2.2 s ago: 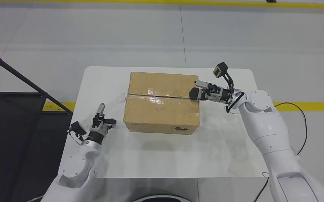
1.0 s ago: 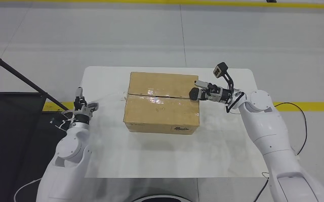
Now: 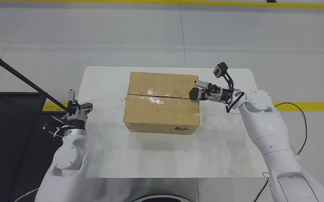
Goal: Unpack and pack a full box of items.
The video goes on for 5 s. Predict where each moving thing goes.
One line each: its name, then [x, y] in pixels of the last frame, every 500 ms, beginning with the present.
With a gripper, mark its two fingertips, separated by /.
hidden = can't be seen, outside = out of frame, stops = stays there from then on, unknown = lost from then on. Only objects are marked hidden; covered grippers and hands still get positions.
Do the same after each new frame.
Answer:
strip of clear packing tape: [107, 99] [106, 94] [105, 88] [107, 83] [118, 81] [129, 80] [138, 80] [145, 82] [150, 85] [155, 88] [159, 90]
robot's left gripper: [87, 106]/[70, 90] [74, 94]/[53, 79] [76, 84]/[62, 69] [87, 73]/[83, 59] [115, 68]/[121, 58] [135, 67]/[148, 57] [149, 69]/[166, 61] [161, 75]/[180, 70] [171, 81]/[193, 77] [178, 82]/[201, 79] [182, 84]/[207, 81]
robot's right gripper: [196, 81]/[190, 94] [197, 82]/[189, 94] [196, 82]/[190, 95] [197, 82]/[191, 95] [200, 79]/[192, 92] [202, 78]/[194, 91] [214, 78]/[202, 90] [220, 79]/[206, 91] [223, 80]/[208, 92] [226, 81]/[211, 93] [229, 82]/[213, 94]

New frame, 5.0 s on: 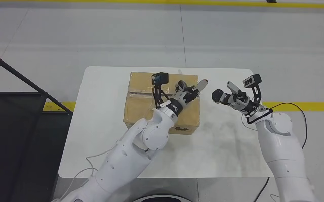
strip of clear packing tape: [159, 90] [161, 93] [162, 94] [162, 95] [163, 96] [164, 97] stops
robot's left gripper: [182, 84]/[207, 81] [187, 86]/[212, 83] [187, 85]/[213, 82] [147, 70]/[160, 62] [105, 94]/[110, 85] [121, 102]/[127, 95] [125, 104]/[131, 99] [125, 105]/[131, 100] [124, 106]/[128, 100] [124, 105]/[129, 99] [125, 104]/[130, 97]
robot's right gripper: [229, 82]/[213, 94] [232, 83]/[215, 95] [234, 84]/[216, 95] [229, 83]/[209, 91] [199, 84]/[192, 96] [187, 82]/[185, 95] [168, 82]/[172, 96] [151, 81]/[158, 96] [135, 79]/[144, 95] [134, 83]/[144, 97] [152, 81]/[157, 94]

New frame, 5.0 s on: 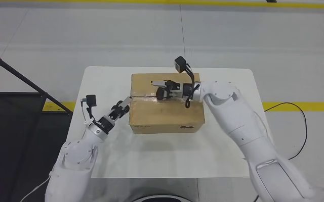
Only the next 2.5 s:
robot's right gripper: [152, 81]/[157, 94] [180, 78]/[178, 92] [199, 79]/[192, 93] [211, 79]/[200, 94] [217, 79]/[204, 94] [217, 81]/[203, 96]

